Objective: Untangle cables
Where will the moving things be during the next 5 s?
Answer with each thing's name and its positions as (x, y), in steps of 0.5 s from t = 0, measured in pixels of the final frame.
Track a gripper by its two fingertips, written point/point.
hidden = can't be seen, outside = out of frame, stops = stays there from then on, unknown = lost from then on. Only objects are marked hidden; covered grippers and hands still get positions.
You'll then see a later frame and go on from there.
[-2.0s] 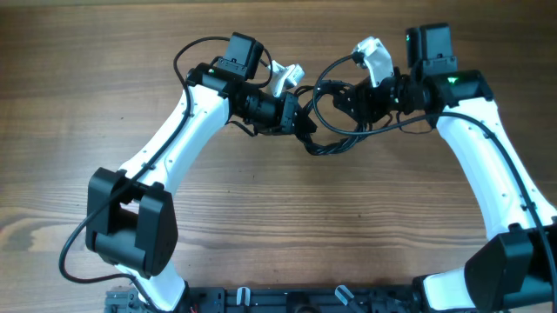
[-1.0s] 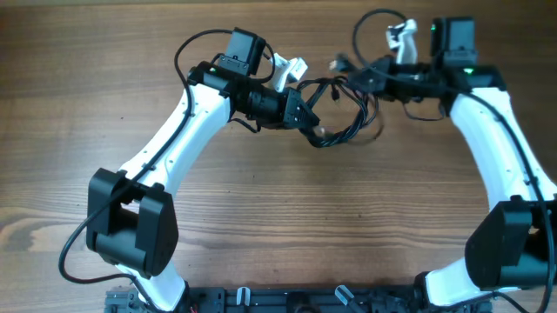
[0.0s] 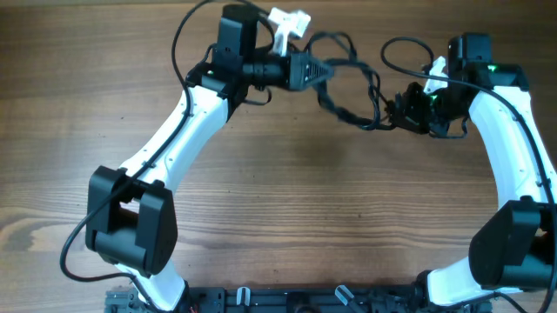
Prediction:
tangled black cable bundle: (352, 89) (350, 52) (336, 92) (323, 92) (319, 90) (321, 86) (325, 82) (328, 78) (358, 93) (345, 108) (345, 108)
robot's left gripper: (331, 69)/(332, 70) (328, 14)/(328, 14) (316, 71)/(317, 70) (303, 75)/(303, 75) (299, 73)/(300, 73) (299, 73)/(300, 73) (301, 74)/(302, 74) (309, 66)/(309, 65) (279, 90)/(290, 85) (334, 115)/(344, 119) (339, 120)/(349, 126)
robot's right gripper: (393, 122)/(394, 122) (366, 93)/(376, 99) (390, 57)/(418, 69) (341, 94)/(369, 100) (339, 103)/(357, 107) (333, 101)/(347, 104) (337, 98)/(338, 99) (356, 87)/(356, 87) (382, 97)/(382, 97) (360, 107)/(361, 107) (350, 106)/(351, 106)

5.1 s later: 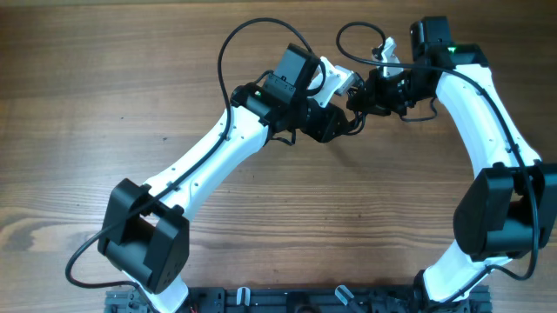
tangled black cable bundle: (345, 108) (345, 108) (345, 108) (345, 108) (346, 108) (346, 108) (346, 108) (346, 108) (345, 93) (338, 108) (336, 114)
robot's left gripper: (339, 120)/(349, 126) (339, 123)/(349, 129) (348, 129)/(348, 129) (349, 126)/(351, 127) (338, 122)/(354, 131) (345, 126)/(353, 131) (347, 124)/(359, 131) (349, 125)/(349, 125) (319, 99)/(319, 99) (254, 87)/(254, 87) (322, 113)/(334, 118)
robot's right gripper: (349, 105)/(350, 106) (347, 105)/(347, 105) (347, 105)/(347, 105) (348, 104)/(349, 104) (348, 105)/(349, 105) (349, 105)/(349, 105) (349, 105)/(350, 105) (355, 105)/(355, 105) (374, 104)/(374, 104) (370, 105)/(371, 105) (359, 101)/(359, 102)

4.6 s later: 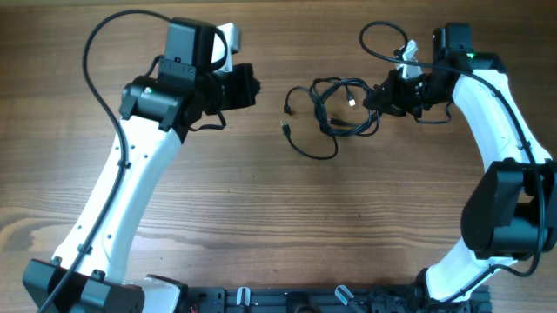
tangled black cable bundle: (337, 113) (336, 115) (335, 117) (335, 117) (336, 120) (338, 119) (341, 115) (343, 111) (345, 117) (347, 123) (344, 124)
robot's left gripper: (257, 86)/(257, 86) (329, 118)/(340, 125) (341, 115)/(353, 123) (347, 119)/(357, 125) (351, 124)/(359, 129) (354, 130)/(354, 130) (342, 121)/(342, 121) (328, 97)/(328, 97) (272, 111)/(275, 112) (336, 123)/(346, 130) (334, 116)/(346, 122)
robot's right gripper: (366, 104)/(367, 104) (357, 100)/(357, 101) (351, 99)/(351, 100) (351, 100)/(351, 100) (351, 101)/(351, 101) (353, 103)/(353, 103) (367, 116)/(367, 116) (373, 114)/(374, 114) (376, 108)/(376, 108) (369, 105)/(369, 105) (357, 100)/(357, 100)

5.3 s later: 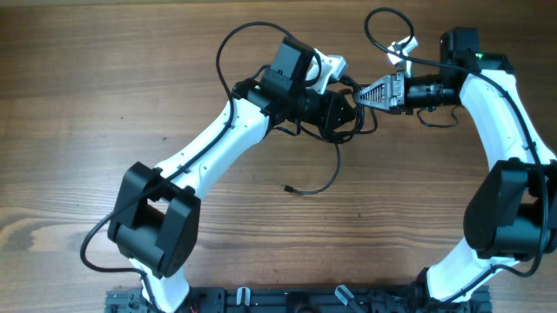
tangled black cable bundle: (343, 125) (345, 125) (349, 122) (348, 121) (345, 120) (342, 118) (336, 105) (336, 97) (355, 88) (346, 91) (343, 94)
robot's left gripper: (343, 111)/(356, 115) (350, 108)/(363, 111) (349, 111)/(372, 108) (350, 107)/(374, 101) (353, 103)/(374, 97) (363, 108)/(363, 107) (336, 98)/(336, 98) (345, 140)/(345, 140) (332, 143)/(349, 181) (284, 97)/(326, 95) (287, 90)/(327, 81)
robot's right gripper: (356, 99)/(356, 99) (357, 98)/(357, 98) (361, 94)/(361, 94) (362, 90)/(362, 90) (357, 83)/(357, 83) (347, 89)/(347, 90) (350, 78)/(351, 78) (348, 56)/(348, 56) (351, 49)/(352, 49) (342, 56)/(342, 56) (340, 59)/(340, 60)

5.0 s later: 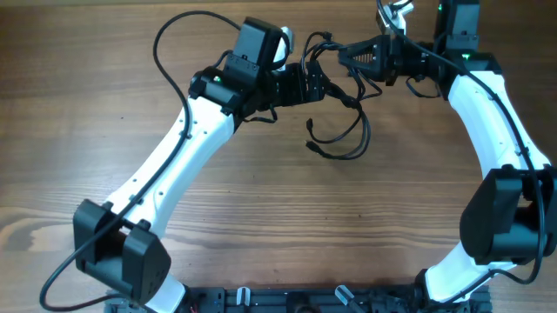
tangled black cable bundle: (344, 94) (332, 102) (320, 110) (310, 122) (300, 114) (291, 103) (287, 99) (282, 94) (272, 99) (281, 112) (278, 122)
robot's left gripper: (287, 90)/(327, 82) (303, 66)/(321, 64) (306, 70)/(306, 70) (274, 102)/(275, 102) (257, 101)/(257, 101) (265, 103)/(265, 103) (268, 99)/(268, 99) (253, 92)/(253, 92) (259, 102)/(260, 102) (268, 109)/(271, 106) (216, 127)/(246, 115)
robot's right gripper: (340, 59)/(340, 59) (337, 62)/(337, 63) (332, 63)/(332, 63) (346, 88)/(358, 97) (321, 113)/(344, 120) (305, 104)/(334, 101) (313, 120)/(331, 115) (328, 118)/(328, 118) (342, 107)/(361, 114) (291, 105)/(307, 112) (300, 110)/(320, 118)

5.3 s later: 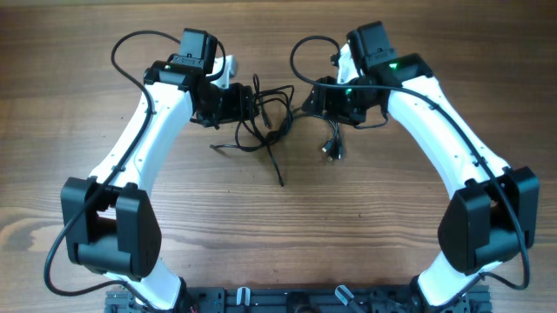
tangled black cable bundle: (277, 128) (277, 128) (281, 126) (278, 110) (276, 101) (278, 102) (280, 105) (289, 106) (299, 95) (272, 107) (251, 116)
robot's left gripper: (232, 116)/(258, 112) (249, 121)/(270, 121) (264, 128)/(271, 127) (268, 103)/(268, 103) (267, 99)/(267, 99) (268, 99)/(268, 98) (272, 99)/(272, 98) (268, 97)/(268, 97) (265, 93)/(265, 93) (240, 95)/(240, 95) (241, 95)/(241, 95)
robot's right gripper: (305, 108)/(325, 115) (324, 101)/(344, 108) (324, 103)/(344, 110) (306, 106)/(321, 112) (286, 98)/(300, 105) (273, 100)/(290, 108) (276, 104)/(276, 104) (308, 104)/(308, 104) (361, 82)/(361, 82) (361, 81)/(369, 84) (313, 101)/(330, 104)

